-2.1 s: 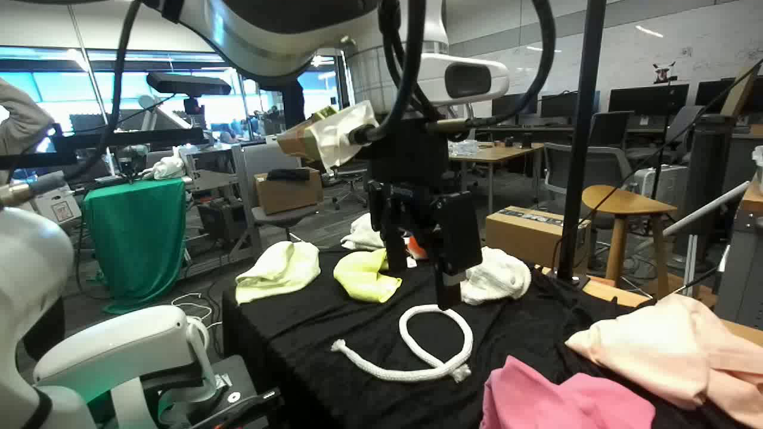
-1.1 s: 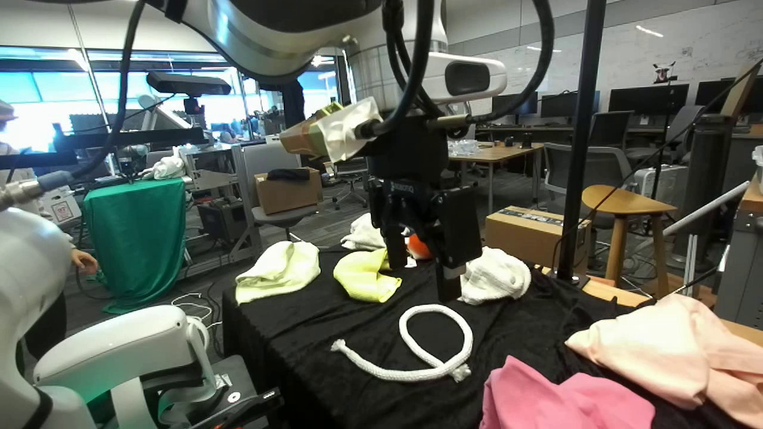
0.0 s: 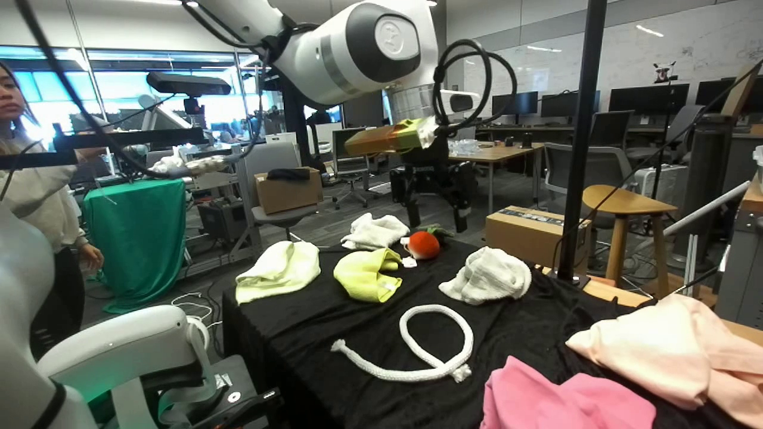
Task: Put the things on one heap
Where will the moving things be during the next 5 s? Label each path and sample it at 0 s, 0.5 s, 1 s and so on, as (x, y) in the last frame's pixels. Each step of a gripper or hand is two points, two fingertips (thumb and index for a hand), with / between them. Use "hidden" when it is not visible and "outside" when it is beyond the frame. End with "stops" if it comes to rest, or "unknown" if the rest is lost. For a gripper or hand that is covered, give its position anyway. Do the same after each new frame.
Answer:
peach cloth: (677, 355) (677, 355) (677, 355) (677, 355) (677, 355) (677, 356) (677, 358) (678, 359) (683, 362) (673, 355) (614, 333)
human hand on the left: (93, 147)/(111, 149) (102, 148)/(127, 152) (93, 173)/(120, 177) outside outside outside outside outside outside outside outside
human hand on the right: (88, 265)/(100, 267) (96, 263)/(107, 267) (100, 261)/(110, 265) (105, 258)/(117, 264) (108, 257)/(120, 263) (107, 256)/(119, 262) (106, 257)/(118, 263) (104, 259)/(116, 265) (104, 262)/(116, 267) (102, 265)/(114, 271) (94, 267)/(105, 273)
gripper: (461, 231)/(417, 227) (545, 217)/(494, 215) (610, 244)/(551, 234) (647, 287)/(583, 265) (646, 321)/(582, 291) (647, 349)/(586, 315) (654, 365)/(593, 330) (643, 365)/(609, 344) (633, 358)/(626, 354) (632, 345)/(625, 341) (609, 308)/(602, 304)

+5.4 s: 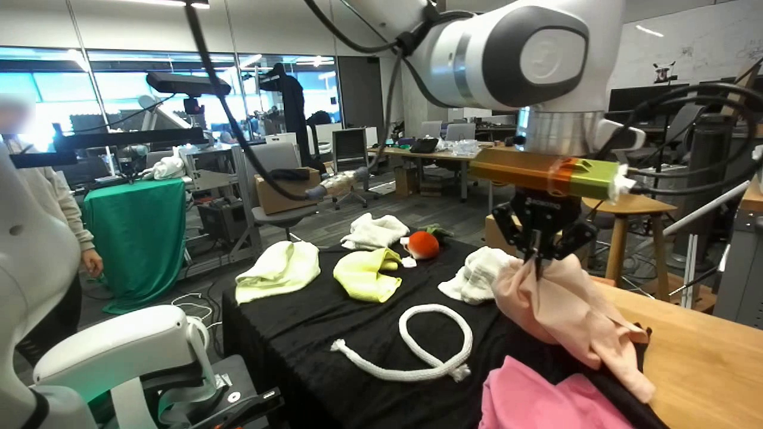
peach cloth: (568, 315) (465, 281) (434, 285) (428, 318) (421, 323) stops
pink cloth: (552, 403) (552, 403) (552, 403) (552, 403) (552, 403) (552, 403) (552, 404) (553, 408) (554, 409) (541, 393) (523, 373)
gripper: (537, 280)/(530, 277) (447, 239)/(441, 238) (417, 227)/(411, 226) (434, 262)/(414, 260) (491, 282)/(435, 274) (551, 359)/(481, 333) outside/(509, 386) outside/(523, 411) outside outside/(551, 426) (542, 361)/(535, 359)

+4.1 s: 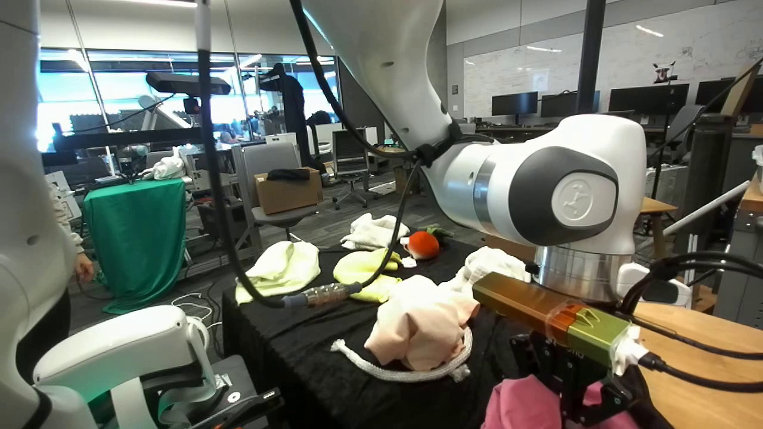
pink cloth: (554, 409) (537, 388) (519, 367) (468, 316) (433, 294) (427, 312) (427, 323) stops
human hand on the left: outside outside outside outside (40, 127)/(55, 134) (47, 133)/(61, 140) (71, 131)/(87, 137) (118, 147)/(133, 151) (151, 155)/(170, 153) (146, 164)/(166, 166) (137, 165)/(159, 170)
human hand on the right: (80, 273)/(91, 280) (79, 274)/(90, 281) (78, 275)/(89, 281) (76, 275)/(88, 281) (76, 275)/(87, 281) (74, 277)/(87, 284) (78, 276)/(90, 282) (99, 269)/(109, 274) (128, 261)/(137, 266) (134, 260)/(144, 265) (137, 261)/(146, 266)
gripper: outside (556, 419)/(550, 415) (527, 334)/(521, 332) (465, 256)/(460, 256) (428, 246)/(424, 246) (430, 267)/(407, 266) (455, 249)/(405, 249) (468, 222)/(421, 228) (466, 213)/(428, 216) (487, 232)/(452, 231) (500, 246)/(465, 243)

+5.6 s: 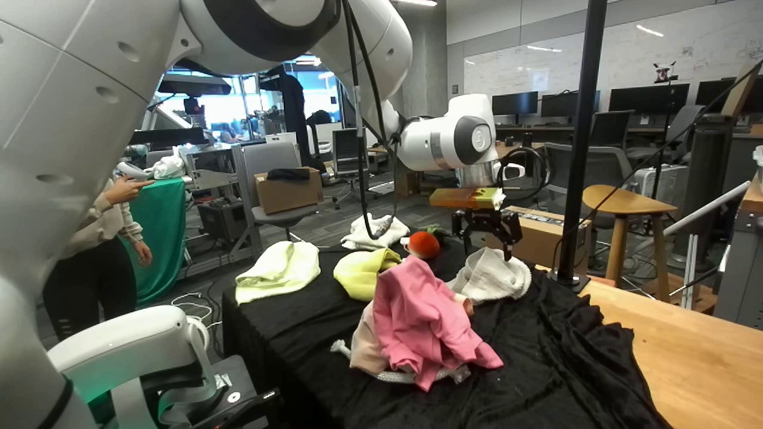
white textured cloth: (489, 276) (489, 277) (487, 277) (483, 276) (482, 269) (475, 260) (465, 255) (457, 255) (452, 261) (449, 274) (449, 279)
human hand on the left: (126, 178)/(153, 181) (123, 177)/(145, 182) (123, 176)/(142, 180) (123, 176)/(141, 179) outside outside (31, 123)/(52, 129) (19, 118)/(45, 126) outside (67, 151)/(89, 153) (76, 136)/(99, 139)
gripper: (507, 259)/(471, 254) (515, 273)/(478, 267) (500, 276)/(483, 272) (486, 276)/(480, 274) (495, 263)/(489, 261) (490, 245)/(483, 244) (477, 243)/(469, 241) (467, 240)/(459, 239) (461, 245)/(452, 244) (444, 265)/(437, 263) (457, 268)/(425, 260)

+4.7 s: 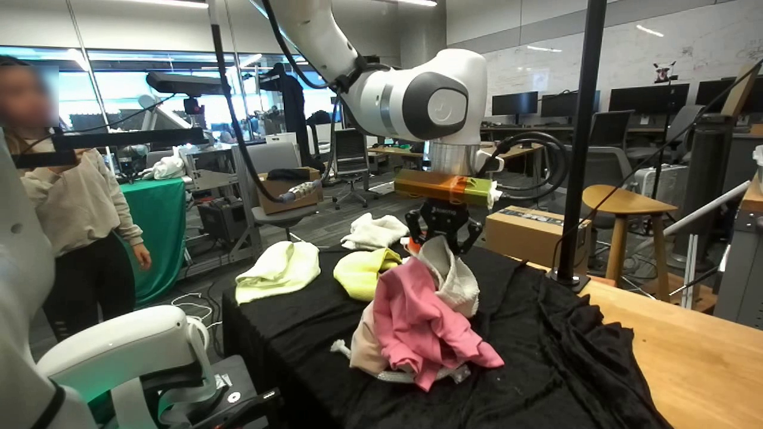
white textured cloth: (447, 279) (450, 280) (462, 287) (477, 305) stops
human hand on the left: (63, 147)/(86, 150) (88, 128)/(110, 130) (123, 146)/(141, 150) (145, 156)/(166, 155) (150, 162)/(170, 161) (149, 165)/(170, 166) (148, 169)/(169, 171) (148, 173)/(168, 175) (148, 175)/(167, 176) outside outside
gripper: (448, 271)/(430, 267) (467, 253)/(425, 245) (461, 216)/(420, 213) (448, 224)/(414, 220) (448, 237)/(420, 229) (450, 242)/(426, 232) (442, 245)/(420, 234) (439, 248)/(419, 235) (439, 250)/(423, 240) (434, 249)/(429, 246) (431, 250)/(427, 248)

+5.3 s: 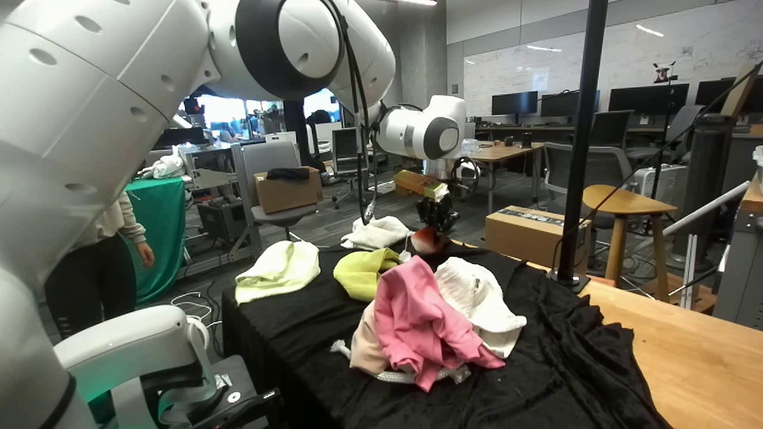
white textured cloth: (477, 305) (477, 305) (477, 305) (478, 308) (478, 312) (484, 319) stops
red plush radish with green leaves: (429, 241) (440, 231) (454, 242) (456, 256) (441, 264) (453, 284) (458, 288) stops
human hand on the left: outside outside outside (32, 139)/(51, 145) (47, 163)/(75, 169) (61, 178)/(90, 185) (63, 166)/(90, 169) (49, 150)/(72, 153) (76, 143)/(95, 148) (129, 145)/(147, 150) (151, 145)/(170, 149)
gripper: (436, 242)/(432, 240) (446, 226)/(442, 224) (460, 242)/(454, 239) (469, 262)/(462, 258) (447, 271)/(441, 267) (456, 297)/(450, 293) (462, 312)/(457, 308) (472, 300)/(450, 288) (479, 253)/(441, 244) (455, 227)/(419, 226) (436, 225)/(403, 226)

